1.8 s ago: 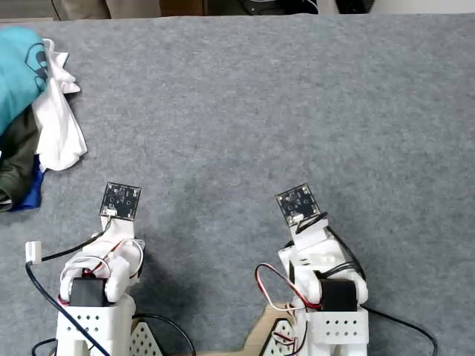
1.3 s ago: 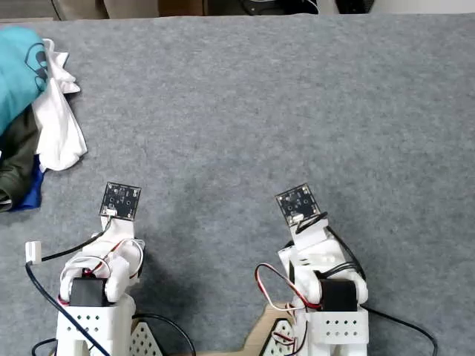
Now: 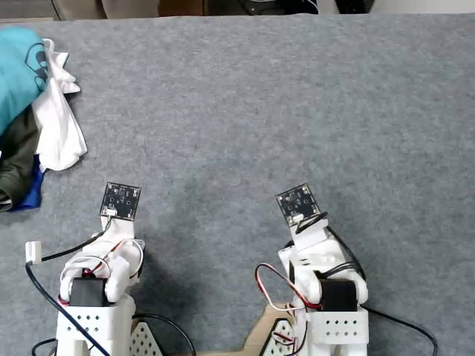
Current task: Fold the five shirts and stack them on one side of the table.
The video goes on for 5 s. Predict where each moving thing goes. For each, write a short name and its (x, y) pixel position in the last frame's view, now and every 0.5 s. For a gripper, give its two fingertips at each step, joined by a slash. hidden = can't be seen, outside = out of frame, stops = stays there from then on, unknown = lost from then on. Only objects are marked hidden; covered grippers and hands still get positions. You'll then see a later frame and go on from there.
teal shirt: (16, 73) (16, 73) (16, 73) (16, 73) (16, 73) (16, 73) (16, 73) (16, 73) (18, 74) (34, 86) (124, 119)
left gripper: (121, 239)/(127, 240) (121, 239)/(127, 240) (121, 239)/(127, 240) (79, 239)/(85, 239) (13, 217)/(21, 213) outside outside outside (1, 122)/(4, 120) (31, 99)/(36, 97) (125, 100)/(130, 100)
right gripper: (298, 241)/(304, 239) (298, 241)/(304, 239) (298, 241)/(304, 239) (300, 237)/(306, 235) (295, 231)/(301, 228) (299, 209)/(305, 206) (301, 189)/(307, 186) (301, 186)/(307, 183) (301, 185)/(307, 182) (301, 185)/(307, 182) (335, 186)/(341, 185)

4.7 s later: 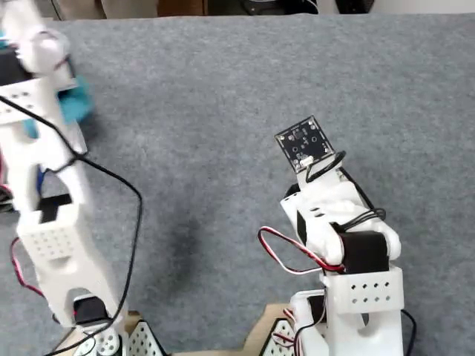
teal shirt: (45, 93) (177, 137) (183, 147) (190, 156) (197, 165) stops
left gripper: (52, 83)/(57, 82) (173, 111)/(179, 112) (127, 124)/(137, 123) (81, 138)/(95, 133) (36, 151)/(53, 144) (28, 186)/(42, 180) (20, 220)/(31, 215) (15, 241)/(24, 236) (17, 240)/(26, 234) stops
right gripper: (301, 185)/(307, 182) (358, 188)/(364, 188) (346, 192)/(353, 190) (334, 197)/(342, 193) (323, 202)/(330, 196) (247, 171)/(257, 160) (170, 140)/(183, 124) (127, 121)/(140, 104) (132, 122)/(144, 107) (137, 120)/(145, 111) (147, 103)/(151, 99)

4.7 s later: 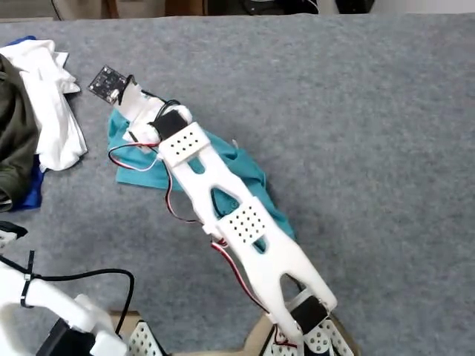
teal shirt: (198, 165) (199, 162) (269, 148) (312, 163) (356, 179) (382, 188) (382, 188) (383, 187) (339, 196) (283, 207) (226, 219)
left gripper: (18, 239)/(27, 232) (20, 240)/(30, 234) (25, 246)/(39, 240) (117, 232)/(134, 234) (208, 217)/(228, 228) (268, 202)/(288, 218) (278, 198)/(289, 208) (282, 189)/(287, 193) (236, 176)/(241, 178) (179, 162)/(183, 164) (121, 148)/(126, 149)
right gripper: (140, 116)/(144, 112) (151, 94)/(156, 90) (284, 39)/(290, 37) outside outside outside outside outside outside outside (341, 216)/(346, 212)

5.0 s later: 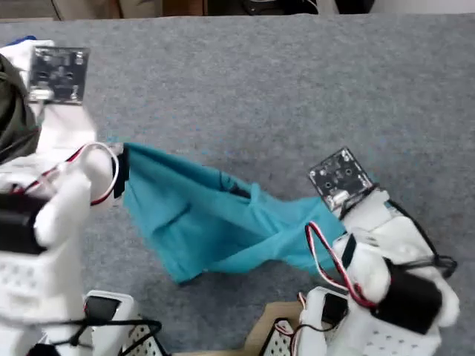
teal shirt: (226, 219) (230, 221) (234, 224) (237, 226) (241, 226) (243, 230) (246, 235) stops
left gripper: (121, 148)/(126, 149) (131, 158)/(137, 159) (142, 168)/(147, 168) (152, 178)/(157, 178) stops
right gripper: (341, 216)/(346, 212) (328, 210)/(335, 205) (315, 205)/(325, 198) (302, 200)/(314, 191) (311, 207)/(323, 200) (328, 231)/(336, 226) (343, 255)/(350, 250) (341, 240)/(355, 232) (324, 219)/(340, 211) (309, 214)/(324, 206) (306, 210)/(318, 204)

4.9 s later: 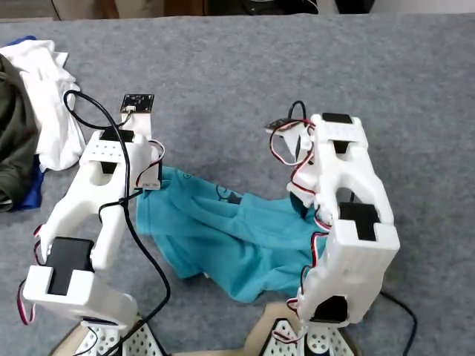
teal shirt: (249, 237) (252, 229) (255, 221) (258, 192) (262, 164) (256, 176) (250, 174) (234, 153) (229, 150) stops
left gripper: (152, 178)/(157, 178) (149, 171)/(154, 171) (145, 165)/(151, 165) (105, 128)/(112, 128) (65, 92)/(73, 92) (8, 119)/(15, 119) (5, 105)/(13, 105) (76, 90)/(83, 90) (104, 90)/(110, 90) (123, 81)/(129, 81) (129, 79)/(135, 77)
right gripper: (304, 216)/(317, 210) (311, 186)/(320, 181) (318, 156)/(323, 153) (359, 129)/(369, 126) (401, 103)/(415, 99) (443, 111)/(459, 106) (445, 71)/(461, 66) (357, 42)/(366, 39) (320, 41)/(326, 39) (319, 33)/(324, 31) (322, 36)/(327, 34)

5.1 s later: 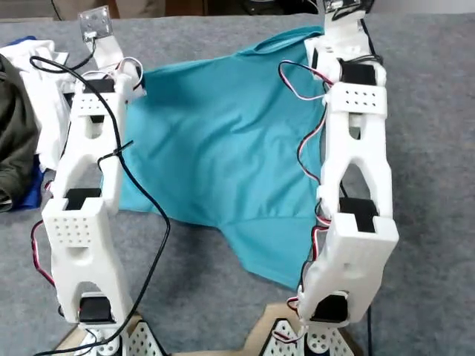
teal shirt: (229, 148) (229, 161) (229, 174) (228, 185) (225, 192) (222, 194) (221, 196) stops
left gripper: (130, 79)/(136, 77) (127, 109)/(132, 109) (124, 140)/(129, 140) (119, 167)/(124, 168) (111, 191)/(116, 191) (103, 190)/(108, 190) (102, 193)/(107, 194) (103, 198)/(110, 200) (99, 199)/(115, 202) (105, 175)/(124, 176) (111, 152)/(133, 151)
right gripper: (322, 37)/(328, 35) (319, 76)/(325, 74) (316, 115)/(322, 112) (313, 155)/(319, 152) (312, 196)/(318, 193) (310, 207)/(316, 204) (309, 220)/(315, 217) (310, 231)/(317, 228) (306, 232)/(316, 226) (290, 220)/(302, 213) (274, 208)/(289, 200)

